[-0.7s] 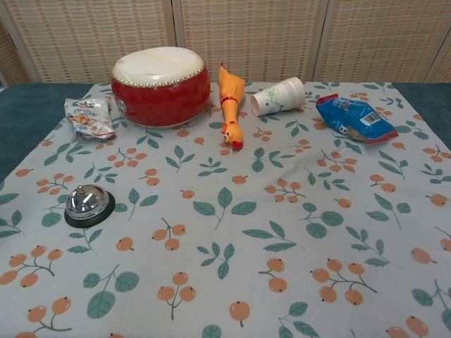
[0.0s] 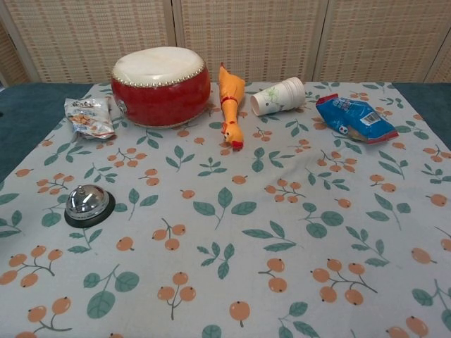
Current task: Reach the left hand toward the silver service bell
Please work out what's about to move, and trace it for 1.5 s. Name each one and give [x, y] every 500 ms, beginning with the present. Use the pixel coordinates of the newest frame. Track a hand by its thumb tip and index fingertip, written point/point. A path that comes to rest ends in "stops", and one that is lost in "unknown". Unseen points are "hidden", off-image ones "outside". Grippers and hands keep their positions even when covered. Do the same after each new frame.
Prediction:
five-fingered robot hand: outside [20, 163]/[80, 136] [54, 200]/[105, 174] [45, 188]/[100, 161]

